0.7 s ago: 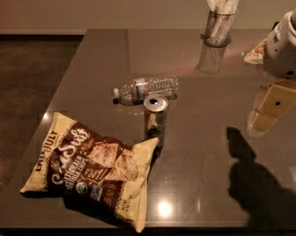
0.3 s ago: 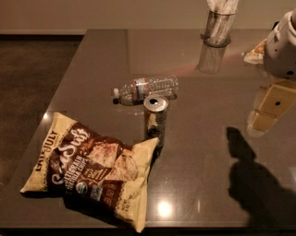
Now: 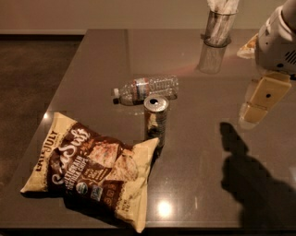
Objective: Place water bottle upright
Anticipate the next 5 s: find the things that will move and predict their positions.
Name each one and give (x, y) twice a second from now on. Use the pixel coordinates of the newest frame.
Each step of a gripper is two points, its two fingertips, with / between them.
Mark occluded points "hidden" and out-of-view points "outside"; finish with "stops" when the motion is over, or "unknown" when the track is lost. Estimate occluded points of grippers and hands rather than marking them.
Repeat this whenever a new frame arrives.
clear plastic water bottle: (147, 89) (147, 89) (147, 89) (147, 89) (147, 89) (147, 89) (147, 90) (147, 87) (151, 77) (155, 68) (154, 64)
robot gripper: (245, 126)/(239, 54) (220, 111)/(214, 49) (194, 102)/(188, 49) (172, 97)/(165, 51) (161, 98)/(154, 56) (151, 101)/(145, 65) (145, 103)/(142, 77) (140, 101)/(140, 82) (142, 87)/(141, 71) (142, 76)/(141, 61) (140, 70)/(142, 55)

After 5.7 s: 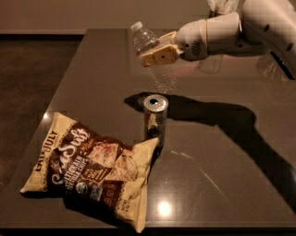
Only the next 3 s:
clear plastic water bottle: (154, 59) (152, 57) (149, 60) (148, 63) (148, 66) (148, 67) (150, 68)
robot gripper: (140, 62)/(145, 47) (139, 59)/(144, 45) (137, 59)/(143, 47) (137, 62)/(143, 50) (136, 65)/(143, 53) (137, 67)/(144, 54) (138, 69)/(146, 54)

